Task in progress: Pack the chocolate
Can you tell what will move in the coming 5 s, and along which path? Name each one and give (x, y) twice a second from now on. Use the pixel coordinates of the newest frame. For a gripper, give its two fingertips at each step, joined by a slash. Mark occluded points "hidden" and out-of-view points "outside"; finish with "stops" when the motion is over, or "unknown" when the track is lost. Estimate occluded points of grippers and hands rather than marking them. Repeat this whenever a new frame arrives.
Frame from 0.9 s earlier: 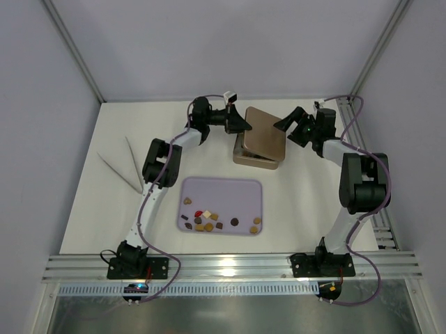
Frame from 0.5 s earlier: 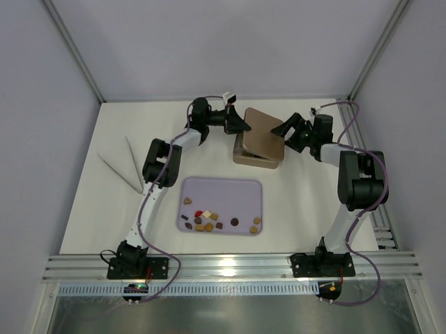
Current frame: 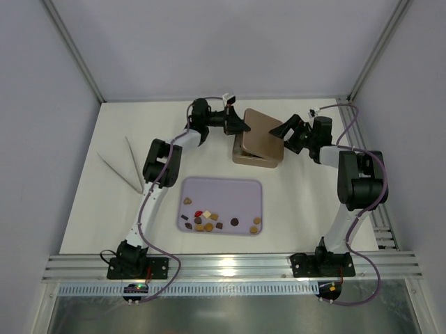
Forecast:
robot's left gripper: (250, 130)/(250, 129) (247, 129)/(247, 127) (242, 133)/(242, 130) (236, 135)/(236, 133) (234, 135)/(234, 132) (228, 134)/(229, 132) (225, 148)/(226, 147) (229, 148)/(230, 148) stops

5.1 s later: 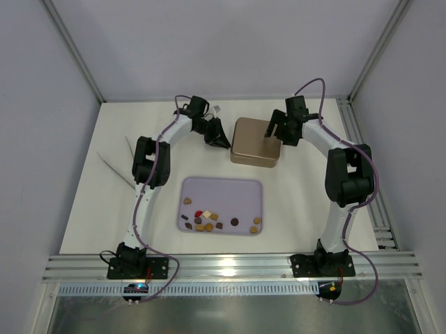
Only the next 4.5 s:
gold tin lid: (256, 138) (257, 138) (256, 138) (255, 139) (253, 140) (251, 140) (246, 143) (243, 145) stops
gold tin box base: (255, 145) (256, 145) (255, 145) (254, 146) (253, 147) (251, 147) (246, 150) (242, 153) stops
robot's left gripper: (230, 147)/(231, 147) (232, 145)/(233, 145) (231, 147)/(232, 147) (230, 149)/(232, 149) (229, 150)/(230, 150) (228, 153)/(230, 152) (222, 153)/(224, 152) (217, 150)/(220, 149) (215, 148)/(220, 146) (204, 129)/(212, 126)
robot's right gripper: (266, 136)/(282, 142) (264, 134)/(281, 141) (261, 135)/(278, 140) (257, 138)/(276, 141) (256, 138)/(275, 140) (257, 138)/(273, 142) (256, 148)/(269, 153) (253, 152)/(264, 156) (257, 147)/(270, 152) (263, 139)/(279, 145)

